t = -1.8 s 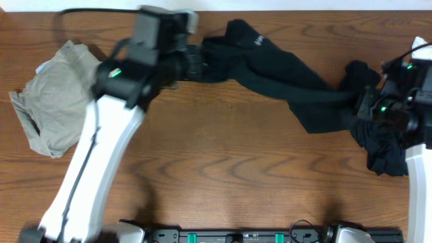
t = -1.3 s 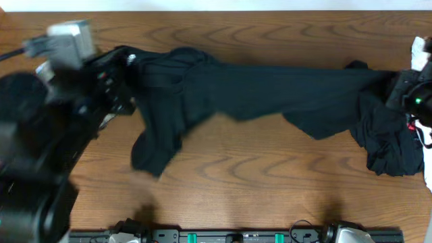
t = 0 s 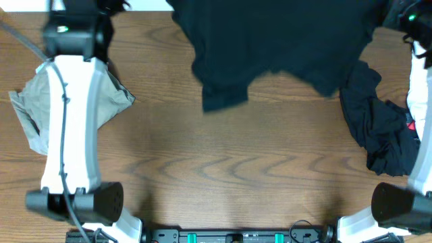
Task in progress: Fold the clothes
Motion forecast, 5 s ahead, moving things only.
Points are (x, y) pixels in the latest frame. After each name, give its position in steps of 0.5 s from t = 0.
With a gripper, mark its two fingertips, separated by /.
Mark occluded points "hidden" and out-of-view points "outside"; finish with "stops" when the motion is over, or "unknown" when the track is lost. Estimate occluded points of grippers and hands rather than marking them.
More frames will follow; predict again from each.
black T-shirt with white logo: (273, 32) (263, 48) (252, 64) (245, 89) (254, 129) (271, 74) (311, 15) (281, 60) (257, 97) (249, 99) (245, 103)
robot's left gripper: outside (146, 54)/(147, 54) (155, 71)/(156, 71) (131, 69)/(131, 70) (111, 54)/(112, 55) outside outside (167, 88)/(167, 88) (173, 115)/(173, 115) (169, 94)/(169, 94) (136, 93)/(137, 94)
robot's right gripper: (398, 1)/(398, 1) (386, 73)/(386, 73) (372, 94)/(372, 94) (422, 74)/(422, 74) (429, 57)/(429, 57) (381, 21)/(381, 21) outside (360, 104)/(360, 104) (351, 128)/(351, 128) (374, 102)/(374, 102) (407, 83)/(407, 83)

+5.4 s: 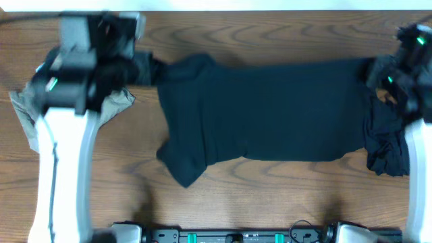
black T-shirt with white logo: (259, 113) (267, 41) (248, 32) (247, 57) (251, 85) (253, 97) (253, 95) (254, 92) stops
robot's left gripper: (152, 53)/(153, 53) outside (135, 5)/(136, 5) (151, 104)/(152, 103) (163, 145)/(163, 145) (163, 163)/(164, 163) (161, 109)/(161, 109) (164, 97)/(164, 97) (163, 95)/(165, 94) (156, 98)/(170, 94) (167, 106)/(177, 103)
robot's right gripper: (377, 59)/(377, 59) outside (374, 30)/(374, 30) (344, 113)/(344, 113) (347, 137)/(347, 137) (343, 160)/(343, 160) (341, 130)/(341, 130) (342, 114)/(342, 114) (340, 106)/(343, 107) (338, 105)/(345, 107) (336, 110)/(343, 112)

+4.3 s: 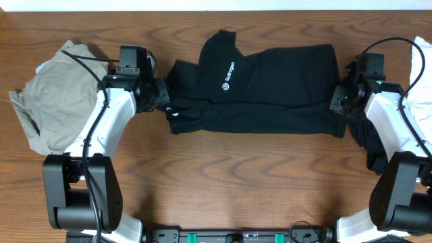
robot's left gripper: (156, 96)/(170, 92) (159, 105)/(170, 102) (174, 107)/(184, 105) (161, 110)/(173, 109) (164, 114)/(175, 113) (172, 114)/(173, 114) (185, 76)/(186, 76) (183, 63)/(191, 62) (183, 84)/(195, 83) (204, 90)/(216, 90) (213, 89)/(224, 89)

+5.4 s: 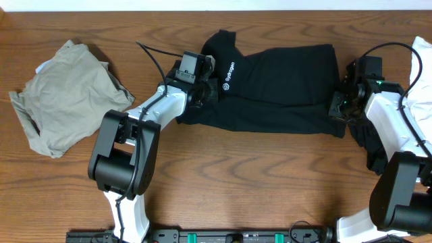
black T-shirt with white logo: (254, 91) (254, 91) (254, 91) (254, 91) (254, 91) (252, 93) (242, 99) (228, 107) (228, 108) (230, 112) (232, 118)
robot's left gripper: (213, 89)/(223, 89) (218, 93)/(228, 93) (221, 91)/(222, 91) (219, 69)/(231, 70) (195, 91)/(208, 91) (189, 96)/(202, 96) (166, 122)/(173, 121) (159, 136)/(164, 135) (159, 136)/(165, 136) (159, 137)/(165, 137) (158, 144)/(164, 144)
robot's right gripper: (336, 113)/(343, 115) (336, 113)/(343, 115) (336, 113)/(343, 115) (336, 113)/(343, 115) (336, 113)/(343, 115) (336, 115)/(342, 117) (336, 115)/(342, 117) (324, 110)/(330, 112) (290, 106)/(295, 105) (286, 118)/(292, 117) (300, 149)/(304, 149)

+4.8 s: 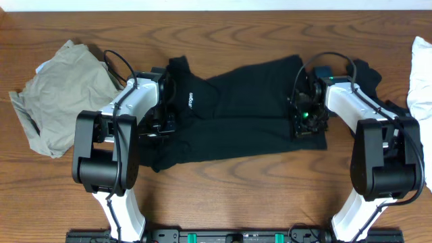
black T-shirt with white logo: (232, 117) (231, 120) (230, 124) stops
robot's left gripper: (158, 142)/(164, 141) (158, 148)/(164, 148) (147, 97)/(169, 96) (149, 63)/(169, 61) (164, 77)/(180, 74) (172, 83)/(175, 83) (173, 85)/(174, 85) (174, 89)/(175, 89) stops
robot's right gripper: (293, 136)/(297, 136) (307, 155)/(307, 155) (311, 108)/(317, 108) (316, 102)/(326, 102) (316, 104)/(325, 104) (316, 103)/(325, 103) (310, 67)/(321, 67) (299, 66)/(317, 67) (294, 68)/(312, 69) (302, 68)/(302, 68) (309, 72)/(309, 72)

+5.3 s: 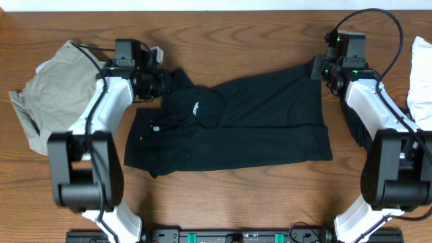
black T-shirt with white logo: (230, 126) (229, 128) (228, 135) (227, 139) (227, 139) (227, 140) stops
robot's left gripper: (172, 84)/(173, 83) (167, 89)/(168, 89) (151, 110)/(152, 110) (150, 128)/(151, 128) (149, 135)/(153, 134) (146, 136)/(154, 134) (156, 111)/(165, 109) (159, 119)/(168, 117) (158, 123)/(169, 120) (163, 125)/(165, 124) (156, 152)/(157, 151)
robot's right gripper: (319, 62)/(319, 62) (322, 79)/(322, 79) (331, 92)/(331, 92) (335, 104)/(335, 104) (333, 123)/(335, 123) (331, 124)/(337, 125) (313, 111)/(318, 111) (306, 118)/(310, 118) (303, 129)/(306, 130) stops

